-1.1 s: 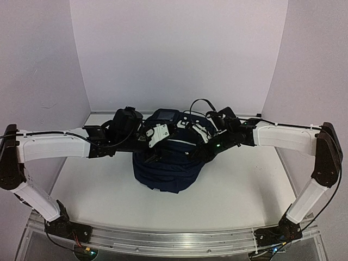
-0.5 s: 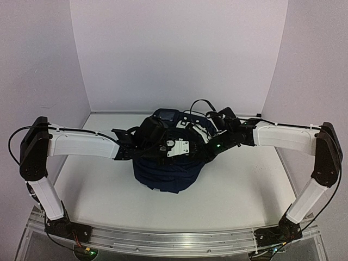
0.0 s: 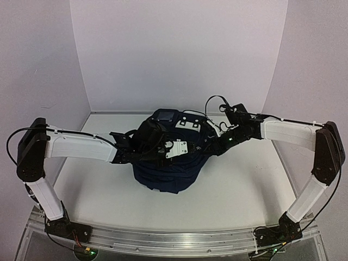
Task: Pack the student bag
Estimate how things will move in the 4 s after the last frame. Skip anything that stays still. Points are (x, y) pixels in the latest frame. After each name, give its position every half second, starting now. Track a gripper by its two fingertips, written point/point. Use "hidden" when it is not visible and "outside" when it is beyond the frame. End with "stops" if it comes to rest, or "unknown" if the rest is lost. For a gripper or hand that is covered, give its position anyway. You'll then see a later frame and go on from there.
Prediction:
navy blue backpack: (172, 150) (171, 151) (169, 151) (167, 152) (165, 152) (165, 152) (174, 158) (182, 166) (178, 168)
left gripper: (196, 147)/(195, 150) (192, 145)/(192, 148) (188, 145)/(187, 148) (177, 147)/(174, 154) (158, 147)/(150, 158) (138, 123)/(133, 131) (153, 135)/(148, 145) (161, 143)/(157, 151) (152, 138)/(146, 146)
right gripper: (202, 150)/(204, 152) (203, 144)/(205, 146) (209, 136)/(211, 138) (214, 136)/(220, 138) (218, 139)/(232, 141) (200, 138)/(212, 142) (205, 143)/(213, 149) (213, 147)/(221, 154) (211, 142)/(220, 148)

